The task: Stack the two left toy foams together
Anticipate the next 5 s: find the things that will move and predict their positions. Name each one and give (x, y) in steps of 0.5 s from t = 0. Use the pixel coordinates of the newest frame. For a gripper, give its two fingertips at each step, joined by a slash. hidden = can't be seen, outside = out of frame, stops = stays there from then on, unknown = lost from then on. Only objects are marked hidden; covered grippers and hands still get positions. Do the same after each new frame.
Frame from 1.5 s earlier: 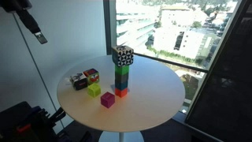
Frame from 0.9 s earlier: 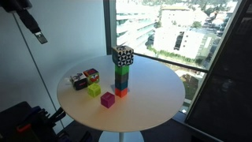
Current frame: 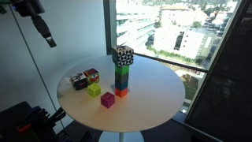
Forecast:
gripper: (54, 47)/(52, 44) (57, 51)/(53, 47) (63, 54)/(57, 49) (65, 61)/(59, 55) (66, 66)/(60, 61) (70, 67)/(64, 62) (72, 67)/(67, 62) (72, 68)/(66, 63) (72, 71)/(67, 66) (74, 74)/(69, 68) (78, 74)/(73, 69)

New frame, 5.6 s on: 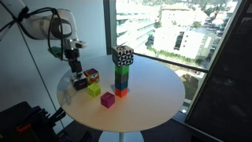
black patterned foam cube: (79, 81) (79, 81) (79, 82) (79, 82) (76, 82) (78, 76) (80, 70) (83, 67) (86, 66) (89, 66) (90, 66)
gripper: (79, 77)/(74, 73) (80, 80)/(75, 75) (80, 81)/(75, 76) (79, 82)/(76, 79) (76, 82)/(74, 80) (76, 74)/(75, 73) (80, 69)/(78, 68) (82, 65)/(81, 65) (85, 66)/(84, 65) (89, 64)/(88, 63) (90, 65)/(89, 64)

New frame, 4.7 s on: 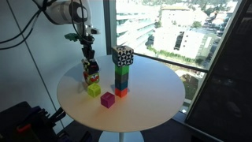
gripper: (90, 64)/(89, 64) (90, 65)/(88, 65) (90, 66)/(88, 65) (90, 66)/(87, 65) (90, 66)/(83, 63) (90, 62)/(83, 59) (89, 58)/(82, 55) (89, 57)/(82, 54) (82, 56)/(75, 52) (76, 51)/(69, 48) (74, 43)/(65, 40)

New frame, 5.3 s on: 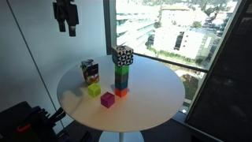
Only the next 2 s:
gripper: (72, 36)/(63, 32) (73, 32)/(64, 27) stops

